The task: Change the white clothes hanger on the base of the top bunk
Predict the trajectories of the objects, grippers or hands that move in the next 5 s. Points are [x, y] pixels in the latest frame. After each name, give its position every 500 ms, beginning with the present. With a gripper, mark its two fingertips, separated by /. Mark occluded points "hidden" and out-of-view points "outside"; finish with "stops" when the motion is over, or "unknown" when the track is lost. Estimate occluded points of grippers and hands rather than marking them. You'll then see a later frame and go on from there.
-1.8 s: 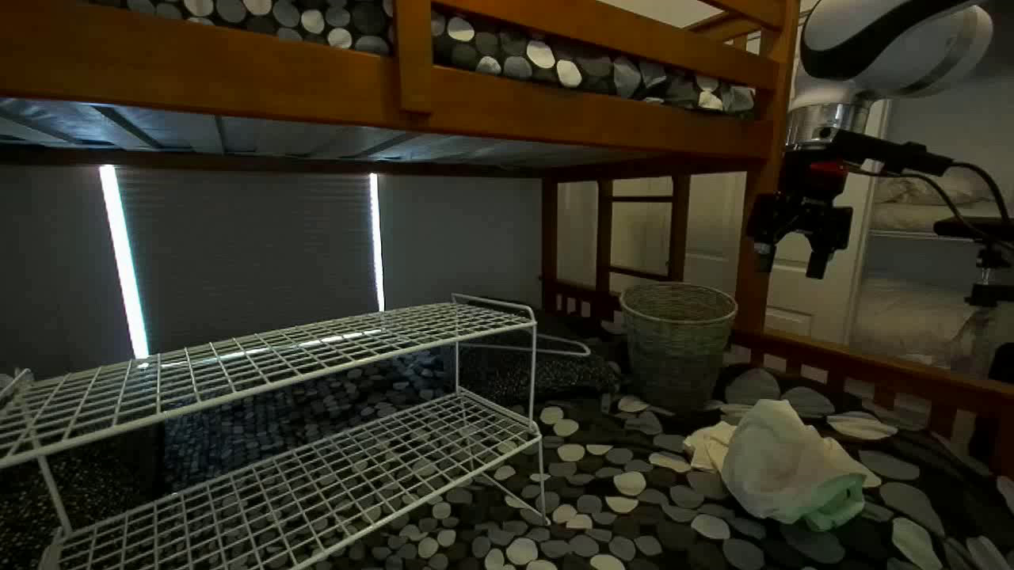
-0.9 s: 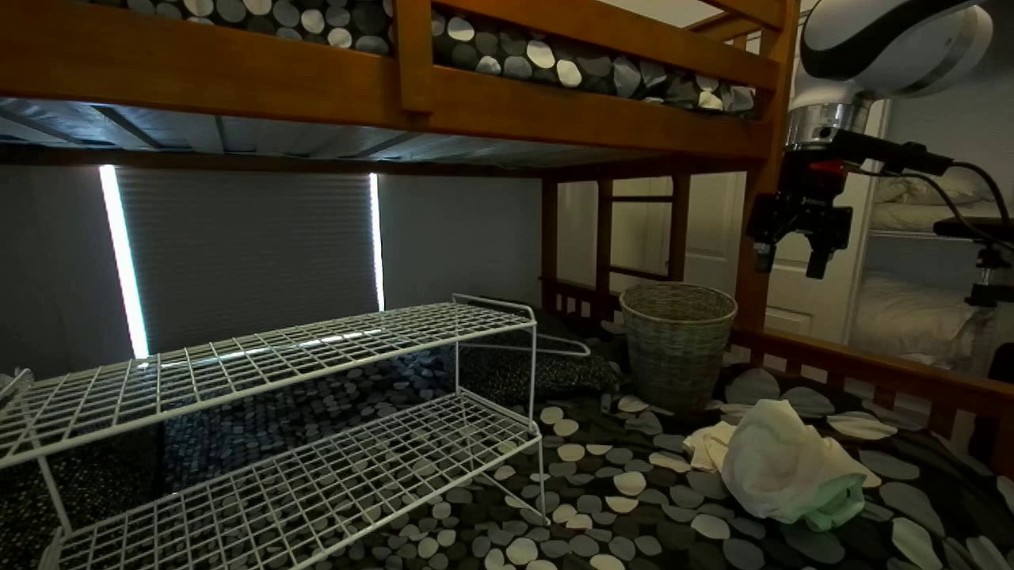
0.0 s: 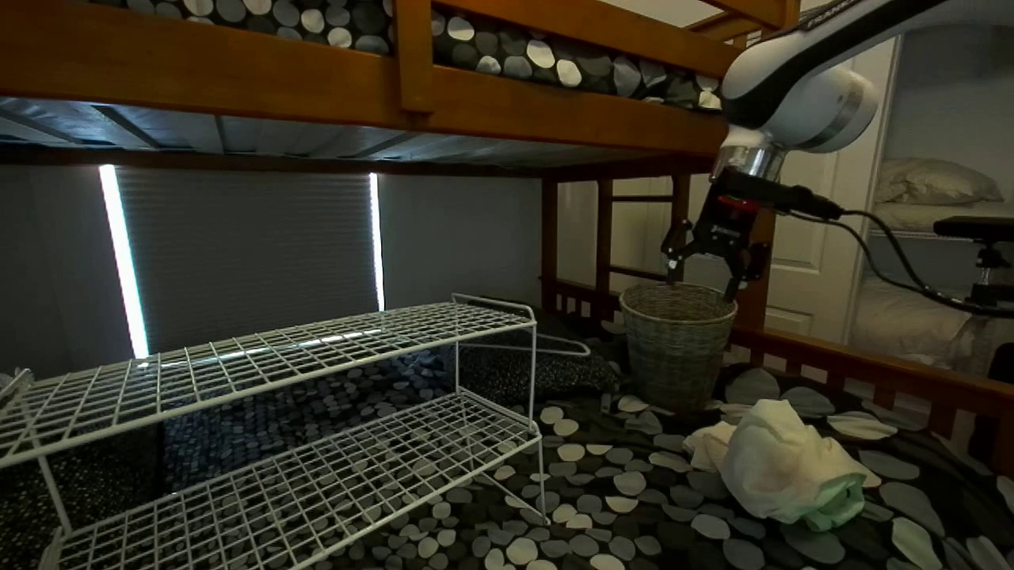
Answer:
gripper: [728, 302]/[675, 287] [663, 333]/[617, 312] [616, 343]/[584, 316] [612, 342]/[580, 315] [601, 343]/[577, 314] [580, 357]/[570, 326] [574, 349]/[567, 320] [573, 354]/[566, 330] [579, 367]/[572, 343] [575, 375]/[568, 355] [571, 370]/[569, 363]

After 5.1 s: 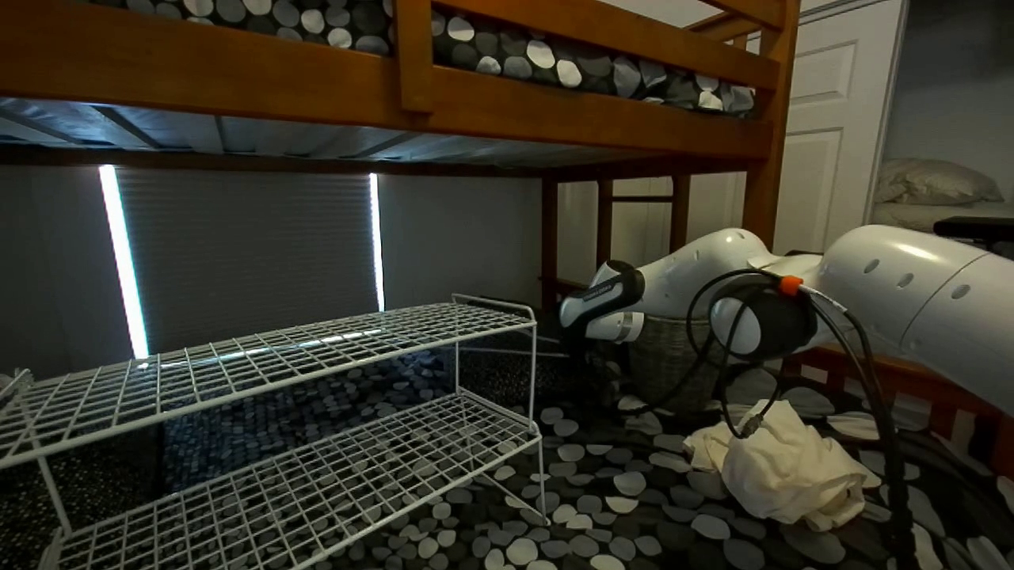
white clothes hanger: [517, 340] [509, 348] [502, 355] [501, 356] [499, 359] [508, 363] [526, 361] [536, 350] [551, 329] [591, 302] [613, 280]
gripper: [570, 368]/[569, 365] [572, 369]/[568, 358] [579, 370]/[568, 346] [581, 366]/[570, 347] [578, 365]/[575, 360] [581, 363]/[578, 360] [606, 358]/[604, 355] [620, 338]/[617, 335] [634, 311]/[631, 307] [676, 279]/[672, 276] [705, 258]/[702, 254]

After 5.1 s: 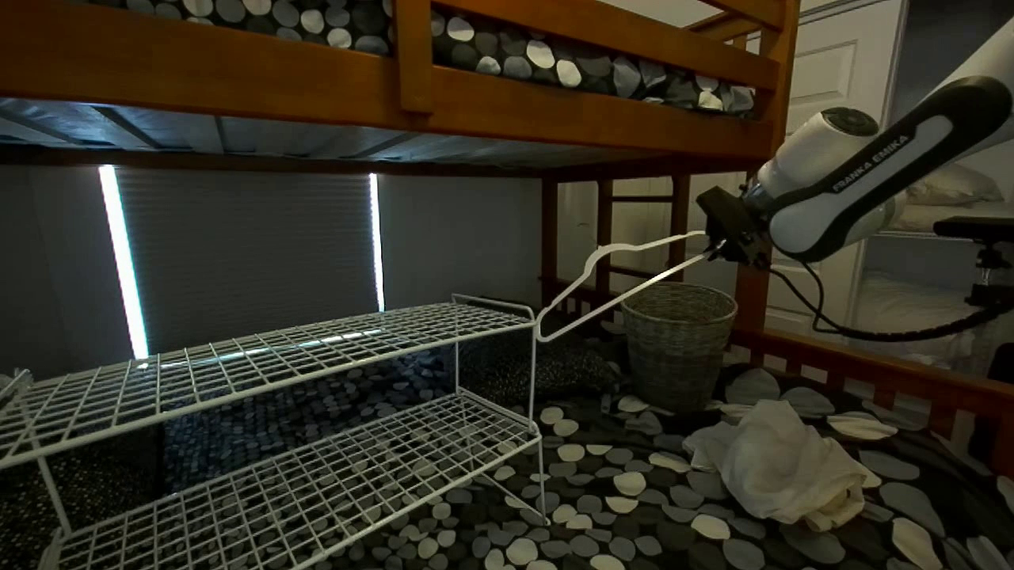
white clothes hanger: [619, 274] [635, 238] [650, 203] [647, 203] [635, 199] [632, 180] [644, 151] [651, 146] [652, 156] [649, 161] [649, 167]
gripper: [710, 259]/[707, 255] [734, 254]/[732, 248] [761, 221]/[759, 215] [760, 222]/[758, 216] [743, 218]/[741, 212] [741, 197]/[739, 191] [749, 175]/[748, 169] [753, 183]/[752, 177] [748, 194]/[747, 189] [745, 198]/[744, 193] [741, 210]/[739, 205]

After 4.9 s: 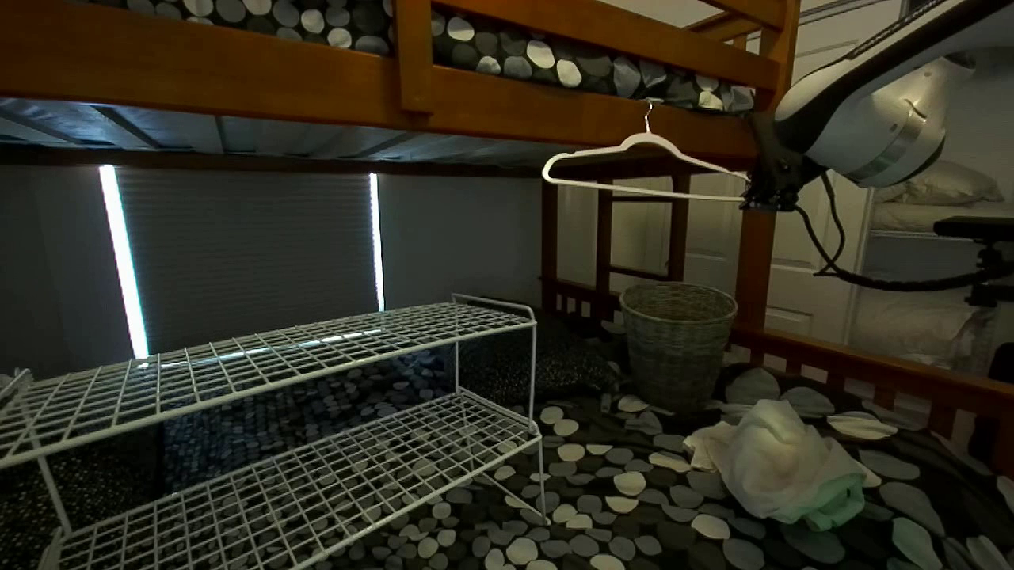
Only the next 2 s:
gripper: [742, 208]/[741, 203] [735, 212]/[728, 190] [739, 224]/[712, 188] [770, 189]/[724, 157] [759, 141]/[706, 115]

